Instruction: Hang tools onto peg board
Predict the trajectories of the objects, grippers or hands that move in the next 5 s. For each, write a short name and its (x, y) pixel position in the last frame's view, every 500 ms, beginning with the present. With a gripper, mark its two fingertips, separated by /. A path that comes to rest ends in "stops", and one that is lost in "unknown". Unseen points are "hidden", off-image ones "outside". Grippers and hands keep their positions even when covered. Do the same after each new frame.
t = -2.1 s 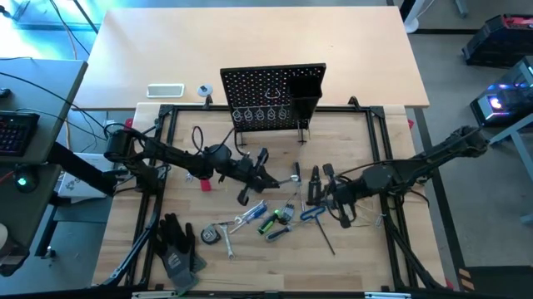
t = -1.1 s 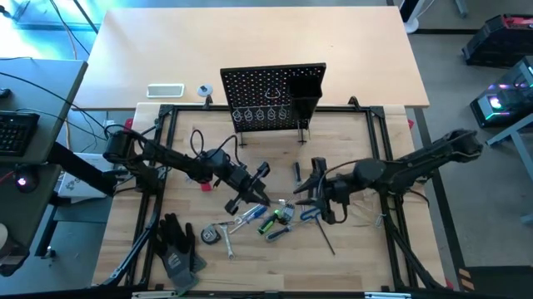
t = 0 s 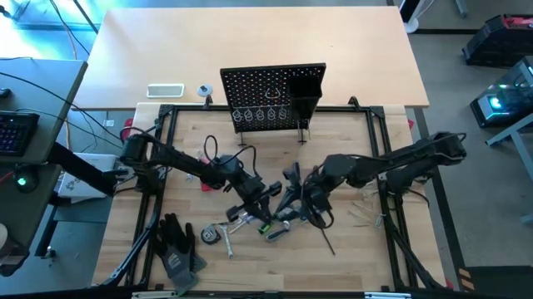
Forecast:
small silver wrench: (274, 221) (273, 222) (274, 223) (275, 223) (275, 223) (275, 223) (277, 220) (282, 208) (291, 189) (290, 179) (286, 173)
robot's left gripper: (272, 224)/(272, 225) (271, 227)/(271, 227) (271, 226)/(270, 226) (271, 227)/(271, 227) (271, 227)/(271, 227) (273, 222)/(269, 224) (277, 215)/(270, 218) (283, 204)/(277, 209) (293, 185)/(290, 192) (297, 178)/(295, 187) (297, 169)/(297, 176)
robot's right gripper: (282, 222)/(277, 214) (283, 228)/(277, 221) (285, 234)/(279, 226) (283, 236)/(276, 229) (278, 232)/(276, 230) (276, 229)/(275, 228) (273, 227)/(273, 227) (286, 212)/(286, 212) (295, 192)/(294, 192) (291, 180)/(291, 179) (280, 176)/(280, 176)

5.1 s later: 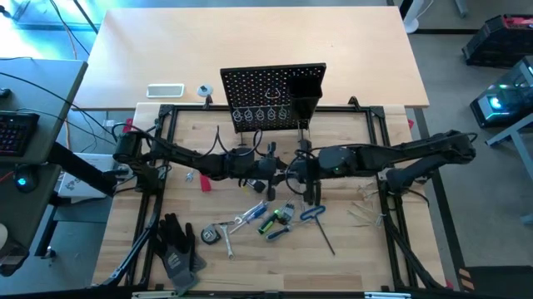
small silver wrench: (286, 171) (289, 168) (292, 162) (296, 156) (298, 151) (297, 149) (298, 141) stops
robot's left gripper: (298, 170)/(298, 174) (300, 169)/(300, 169) (298, 159)/(298, 159) (300, 156)/(300, 156) (302, 156)/(302, 156) (300, 155)/(300, 155) (298, 147)/(298, 147) (300, 144)/(300, 144) (298, 141)/(300, 144) (293, 146)/(296, 154) (286, 165)/(287, 174)
robot's right gripper: (281, 173)/(281, 173) (287, 169)/(287, 167) (294, 164)/(297, 156) (312, 148)/(317, 141) (319, 147)/(324, 140) (319, 150)/(324, 143) (320, 151)/(325, 144) (320, 154)/(325, 147) (321, 156)/(326, 149) (323, 162)/(328, 155) (325, 180)/(328, 172)

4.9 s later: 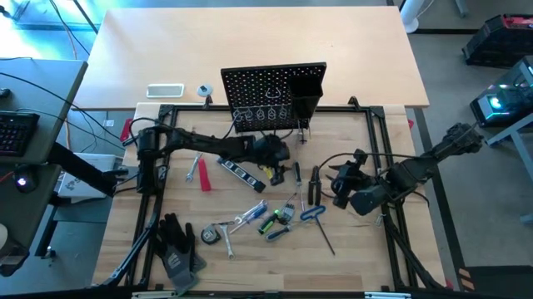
medium silver wrench: (227, 241) (227, 241) (227, 241) (227, 240) (227, 240) (234, 233) (250, 218) (258, 212) (260, 210) stops
large silver wrench: (251, 212) (251, 212) (251, 212) (251, 212) (251, 212) (252, 210) (257, 207) (261, 200) (261, 198) stops
blue-handled screwdriver: (249, 218) (249, 218) (249, 218) (247, 223) (244, 228) (245, 227) (253, 214) (263, 205) (266, 201) (267, 198) (267, 196)
robot's left gripper: (289, 160)/(290, 169) (274, 191)/(273, 200) (258, 211)/(257, 221) (240, 227)/(237, 237) (232, 245)/(227, 255) (233, 241)/(228, 249) (252, 222)/(252, 222) (262, 219)/(262, 219) (261, 215)/(261, 215) (262, 214)/(262, 214) (262, 210)/(261, 212)
robot's right gripper: (326, 175)/(329, 168) (312, 201)/(313, 193) (301, 213)/(301, 205) (290, 218)/(289, 210) (288, 217)/(287, 209) (288, 217)/(287, 209) (288, 217)/(287, 209) (289, 217)/(288, 210) (286, 220)/(285, 213) stops

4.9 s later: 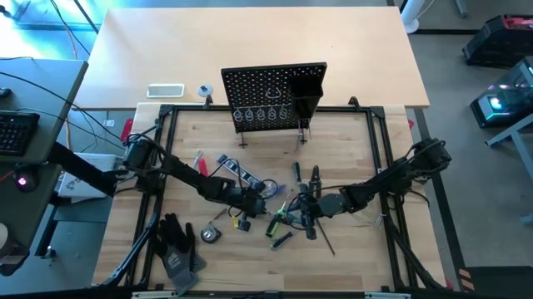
medium silver wrench: (263, 208) (263, 206) (269, 200) (280, 187) (286, 178) (292, 176) (301, 177) (303, 181) (303, 183) (303, 182) (303, 174)
robot's left gripper: (262, 210)/(261, 213) (263, 208)/(263, 209) (272, 202)/(272, 202) (284, 186)/(284, 186) (288, 173)/(288, 173) (294, 180)/(294, 180) (306, 180)/(306, 180) (306, 183)/(306, 184) (304, 182)/(304, 183) (304, 183)/(304, 184) (297, 181)/(296, 186)
robot's right gripper: (284, 219)/(283, 212) (284, 219)/(283, 212) (284, 214)/(284, 207) (294, 203)/(294, 195) (297, 199)/(297, 191) (289, 185)/(290, 177) (288, 186)/(289, 177) (289, 183)/(289, 182) (292, 185)/(293, 184) (297, 189)/(297, 188) (301, 178)/(301, 178)

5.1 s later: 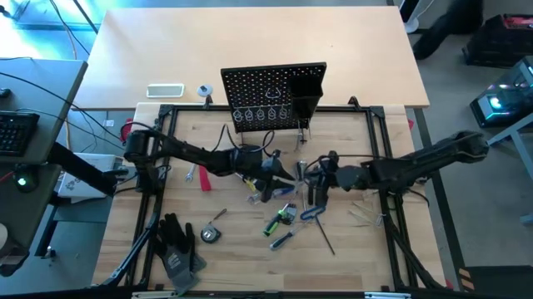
medium silver wrench: (303, 172) (309, 159) (312, 149) (317, 151) (319, 151) (316, 151) (311, 150) (311, 149) (313, 147) (311, 144) (309, 141)
robot's right gripper: (304, 174)/(305, 174) (311, 162)/(311, 162) (310, 152)/(310, 152) (317, 158)/(317, 158) (317, 157)/(317, 156) (312, 158)/(312, 158) (306, 156)/(306, 156) (309, 156)/(309, 156) (311, 153)/(311, 153) (305, 150)/(305, 150) (306, 146)/(306, 146)

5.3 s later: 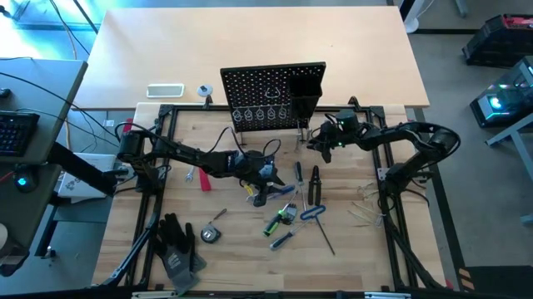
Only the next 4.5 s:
red utility knife: (203, 174) (203, 174) (203, 174) (203, 174) (203, 174) (203, 174) (204, 175) (205, 176) (214, 180) (232, 185)
silver adjustable wrench: (194, 167) (194, 167) (194, 167) (194, 167) (194, 167) (194, 167) (198, 165) (204, 163) (214, 165) (229, 164)
robot's left gripper: (284, 185)/(283, 191) (276, 188)/(275, 194) (250, 171)/(250, 177) (217, 156)/(220, 161) (201, 146)/(203, 148) (196, 148)/(198, 150) (199, 151)/(201, 152) (214, 152)/(214, 153) (225, 155)/(225, 155) (236, 149)/(236, 149)
robot's right gripper: (306, 147)/(307, 143) (307, 153)/(307, 147) (312, 151)/(312, 144) (313, 159)/(313, 151) (310, 167)/(310, 159) (310, 170)/(309, 162) (310, 170)/(309, 162) (310, 172)/(309, 163) (310, 172)/(309, 164) (309, 179)/(308, 170)

